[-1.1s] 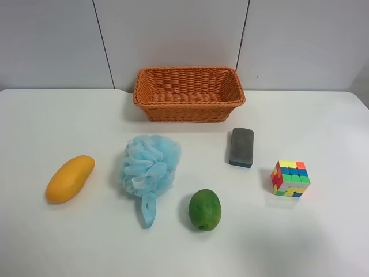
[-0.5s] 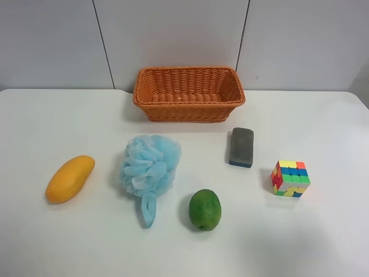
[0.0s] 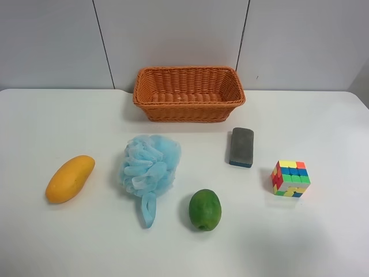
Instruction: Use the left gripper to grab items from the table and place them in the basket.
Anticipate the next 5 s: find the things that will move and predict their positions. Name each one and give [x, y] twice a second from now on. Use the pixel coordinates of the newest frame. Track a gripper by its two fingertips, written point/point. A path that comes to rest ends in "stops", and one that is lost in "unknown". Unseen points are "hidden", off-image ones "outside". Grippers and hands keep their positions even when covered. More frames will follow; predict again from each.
light blue bath pouf: [150, 168] [150, 168] [149, 169] [153, 171] [152, 143] [158, 67] [176, 74] [180, 84] [176, 87] stops
black robot gripper: outside [122, 134]/[128, 125] [150, 168]/[165, 169] [163, 167]/[169, 160] [159, 138]/[165, 130] [163, 69]/[170, 62] [186, 78]/[191, 72] [182, 81]/[194, 79] [182, 80]/[192, 79] [134, 38]/[141, 31] outside

